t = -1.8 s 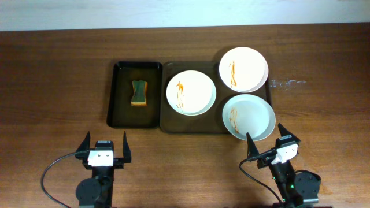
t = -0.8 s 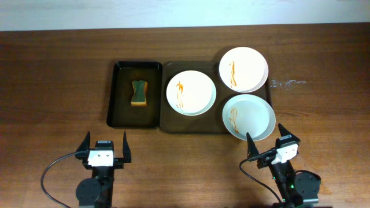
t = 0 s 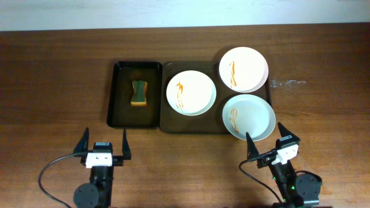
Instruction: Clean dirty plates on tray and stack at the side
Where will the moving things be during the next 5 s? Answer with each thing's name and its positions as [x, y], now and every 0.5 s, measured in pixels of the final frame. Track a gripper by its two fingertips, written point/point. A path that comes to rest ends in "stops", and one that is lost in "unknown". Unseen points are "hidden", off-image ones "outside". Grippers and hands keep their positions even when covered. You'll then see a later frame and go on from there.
green and yellow sponge: [139, 93] [139, 93] [139, 93] [139, 93] [139, 93] [139, 93] [139, 93] [139, 93] [139, 94] [148, 84] [158, 80]
robot's left gripper: [88, 130]/[122, 129] [81, 111]/[119, 114] [96, 75]/[129, 80] [106, 72]/[136, 75] [97, 63]/[127, 58] [104, 67]/[132, 60] [105, 67]/[131, 60] [119, 79]/[138, 75] [131, 93]/[143, 92] [143, 92]/[143, 92] [165, 75]/[165, 75]
robot's right gripper: [248, 133]/[277, 123] [253, 126]/[286, 114] [252, 94]/[281, 86] [229, 73]/[249, 71] [212, 78]/[225, 79] [211, 89]/[218, 90] [211, 95]/[211, 95] [212, 100]/[212, 100] stops

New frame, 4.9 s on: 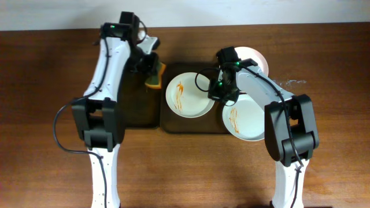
green and yellow sponge: [155, 76] [172, 95] [177, 89] [177, 98] [182, 101] [179, 96] [175, 93] [179, 94] [180, 88] [180, 98] [172, 87]
robot's left gripper: [155, 74]/[155, 74] [178, 95]/[178, 95] [177, 90]/[177, 90] [178, 95]/[178, 95] [185, 97]/[185, 97] [185, 86]/[185, 86] [173, 91]/[173, 91] [181, 94]/[181, 94] [182, 82]/[182, 82] [180, 101]/[180, 101] [190, 81]/[190, 81]

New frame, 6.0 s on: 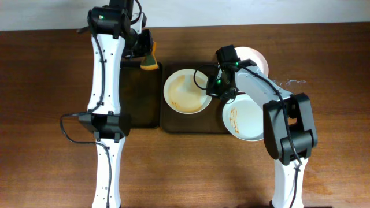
green and yellow sponge: [149, 58] [147, 58] [147, 58] [153, 59] [162, 61] [169, 70] [168, 72] [176, 83] [178, 87] [177, 85] [183, 91]
cream white plate: [188, 91] [196, 87] [203, 71] [200, 72] [193, 87] [188, 88] [187, 90] [188, 87] [189, 84] stops
robot's left gripper: [149, 54]/[149, 54] [147, 54]/[147, 54] [147, 54]/[147, 54] [146, 53]/[146, 53] [161, 56]/[161, 56] [167, 68]/[167, 68] [167, 67]/[167, 67] [180, 83]/[180, 83] [173, 84]/[173, 84] [172, 82]/[172, 82] [185, 88]/[185, 88]
robot's right gripper: [210, 95]/[210, 95] [225, 79]/[225, 79] [220, 74]/[220, 74] [218, 73]/[218, 73] [216, 93]/[216, 93] [208, 86]/[217, 89] [208, 87]/[208, 87] [210, 87]/[210, 87] stops

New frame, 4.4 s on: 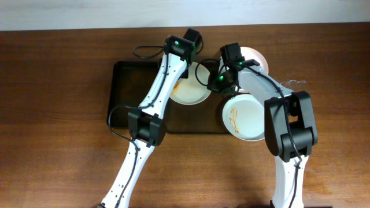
green and yellow sponge: [176, 84] [182, 90] [176, 74] [166, 56] [148, 52] [138, 49] [138, 50] [138, 50] [140, 51] stops
cream white plate: [190, 83] [191, 84] [191, 83] [189, 84] [190, 83] [203, 75] [207, 67] [227, 77] [301, 88] [305, 90] [304, 91]
pale blue plate: [249, 117] [249, 117] [249, 117] [249, 117] [249, 117] [249, 117] [249, 117] [249, 117] [249, 117] [245, 121] [241, 124]
robot's left gripper: [168, 76]/[168, 76] [191, 90]/[191, 90] [169, 70]/[169, 70] [162, 46]/[162, 46] [145, 45]/[145, 45] [135, 44]/[135, 44] [136, 45]/[136, 45] [136, 45]/[136, 45] [138, 46]/[138, 46] stops
robot's right gripper: [211, 88]/[211, 88] [212, 87]/[213, 87] [212, 88]/[213, 88] [209, 84]/[215, 86] [214, 94]/[214, 94] [225, 78]/[225, 78] [221, 69]/[221, 69] [250, 77]/[250, 77] [331, 98]/[331, 98] [314, 103]/[321, 108] [271, 127]/[280, 131]

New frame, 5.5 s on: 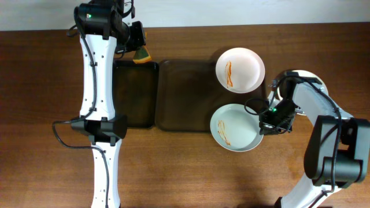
green and yellow sponge: [142, 51] [149, 53] [158, 60] [168, 68] [182, 83] [192, 96] [194, 100] [187, 103] [185, 103] [186, 102] [188, 101]
pale blue plate: [237, 128] [208, 111] [198, 102] [202, 99] [204, 97] stops
robot's left gripper: [140, 46]/[140, 46] [142, 46]/[142, 46] [154, 51]/[154, 51] [164, 54]/[164, 54] [186, 79]/[186, 79] [195, 92]/[195, 92] [192, 87]/[192, 87] [185, 92]/[185, 92] [187, 94]/[187, 94] [188, 82]/[188, 82] [188, 96]/[188, 96]
robot's right gripper: [261, 133]/[261, 133] [232, 106]/[232, 106] [215, 105]/[224, 108] [217, 106]/[218, 106] [226, 104]/[226, 104] stops

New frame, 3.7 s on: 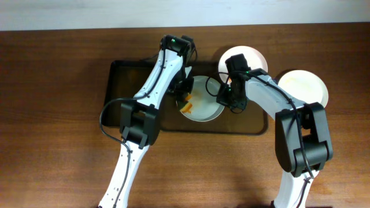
green and yellow sponge: [184, 104] [186, 103] [187, 102] [190, 102] [198, 90] [183, 95] [181, 92] [179, 88] [184, 109] [185, 109] [184, 94]
pale blue plate: [201, 98] [201, 97] [201, 96] [202, 95] [205, 92] [198, 94] [194, 96] [191, 97] [191, 101] [191, 96] [192, 94]
robot's left gripper: [181, 102]/[181, 102] [187, 90]/[187, 90] [186, 85]/[186, 85] [194, 98]/[194, 98] [200, 83]/[200, 83] [183, 89]/[183, 89] [197, 97]/[197, 97] [177, 82]/[177, 82] [186, 105]/[186, 105] [190, 105]/[190, 105] [192, 90]/[192, 90]
robot's right gripper: [224, 103]/[224, 103] [224, 102]/[224, 102] [224, 102]/[224, 102] [224, 102]/[224, 102] [226, 101]/[227, 101] [220, 101]/[220, 101] [217, 100]/[217, 100] stops

